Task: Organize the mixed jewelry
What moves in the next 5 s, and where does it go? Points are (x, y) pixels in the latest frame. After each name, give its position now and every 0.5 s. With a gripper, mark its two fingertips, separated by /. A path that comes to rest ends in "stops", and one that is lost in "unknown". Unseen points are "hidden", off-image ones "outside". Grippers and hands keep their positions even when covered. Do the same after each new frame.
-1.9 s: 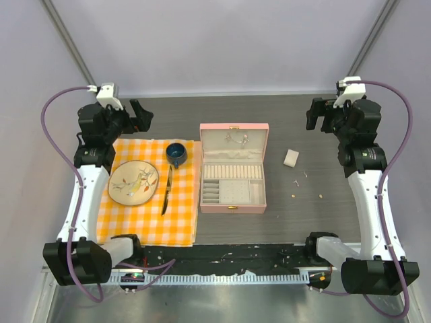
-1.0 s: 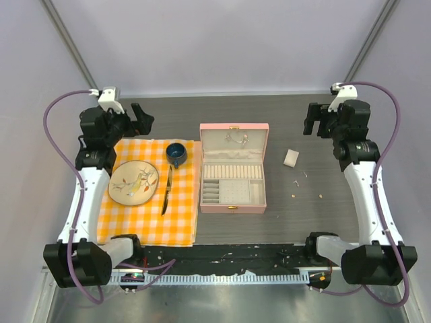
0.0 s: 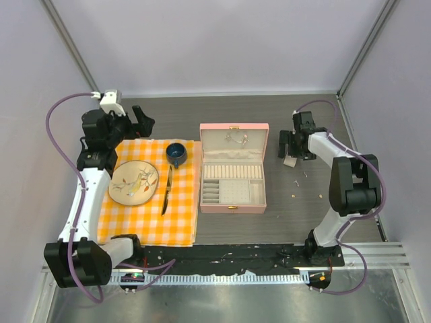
small cream cushion: (291, 158) (290, 159) (294, 150) (285, 159) (274, 171) (267, 179) (262, 179) (259, 165) hidden hidden hidden
robot's left gripper: (131, 121)/(153, 120) (131, 121)/(153, 120) (130, 122)/(153, 121) (131, 123)/(154, 122) (126, 127)/(149, 123) (127, 132)/(149, 128) (159, 143)/(179, 147) (182, 151)/(201, 160) (194, 136)/(211, 148) (209, 133)/(217, 142) (211, 132)/(215, 137)
robot's right gripper: (282, 157)/(303, 158) (282, 158)/(298, 159) (288, 153)/(298, 153) (287, 152)/(297, 151) (268, 171)/(278, 169) (260, 179)/(270, 178) (256, 181)/(265, 179) (252, 165)/(261, 161) (252, 163)/(261, 159) (255, 162)/(264, 158) (255, 160)/(265, 156)

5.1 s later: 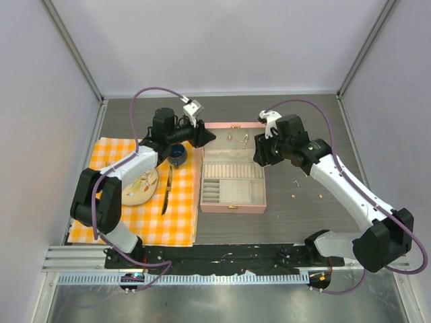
pink jewelry box: (234, 168) (238, 162) (236, 154) stops
robot's left gripper: (212, 132)/(216, 136) (210, 129)/(215, 132) (205, 125)/(210, 128) (205, 126)/(211, 128) (201, 122)/(214, 129) (200, 120)/(215, 128) (198, 120)/(214, 130) (195, 121)/(212, 132) (195, 121)/(212, 131) (194, 120)/(211, 131) (191, 122)/(209, 132)
robot's right gripper: (255, 159)/(265, 155) (257, 156)/(267, 152) (262, 158)/(271, 154) (263, 165)/(272, 161) (261, 167)/(270, 162) (260, 168)/(269, 164) (260, 169)/(269, 164) (259, 170)/(269, 166) (259, 170)/(269, 166) (255, 172)/(270, 166) (265, 158)/(281, 151)

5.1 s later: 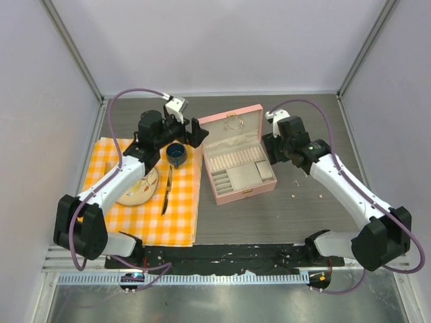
robot's left gripper: (189, 121)/(208, 131) (181, 124)/(201, 135) (176, 130)/(196, 142) (175, 130)/(195, 143) (175, 130)/(195, 143) (175, 130)/(195, 143) (174, 130)/(194, 142) (174, 130)/(194, 142) (172, 130)/(193, 142) (159, 127)/(181, 133) (148, 130)/(171, 132)
robot's right gripper: (272, 155)/(289, 148) (301, 168)/(315, 163) (306, 174)/(316, 170) (303, 175)/(312, 171) (303, 174)/(310, 171) (304, 174)/(309, 171) (303, 172)/(307, 170) (305, 171)/(305, 170) (307, 168)/(307, 168) (284, 147)/(284, 146) (248, 151)/(248, 151)

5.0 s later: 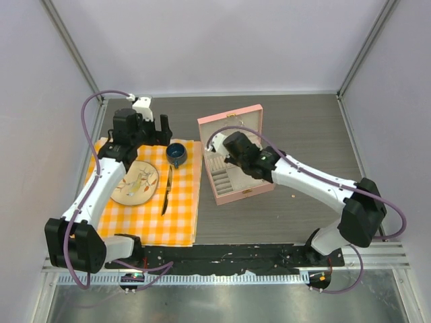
robot's right gripper: (247, 152)/(247, 152) (247, 164)/(247, 164) stops

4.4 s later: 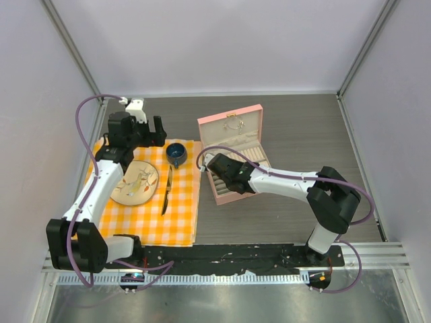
robot's right gripper: (244, 166)/(244, 165) (245, 166)/(245, 166) (245, 166)/(245, 166) (244, 167)/(244, 167) (244, 168)/(244, 167) (242, 169)/(243, 165) (241, 169)/(242, 165) (245, 161)/(246, 158) (245, 160)/(247, 156) (244, 163)/(246, 159) (244, 165)/(246, 161)

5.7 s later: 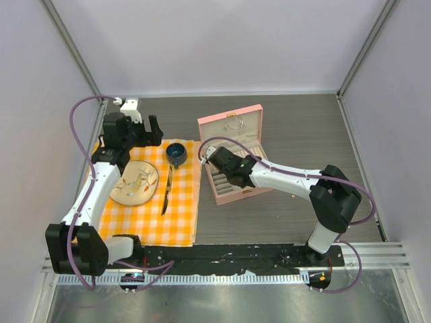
robot's right gripper: (244, 166)/(245, 162) (254, 155)/(257, 151) (280, 167)/(286, 162) (291, 180)/(297, 176) (294, 183)/(299, 179) (296, 185)/(301, 182) (295, 184)/(300, 181) (295, 182)/(298, 180) (296, 181)/(296, 180) (298, 176)/(299, 176) (273, 159)/(273, 158)

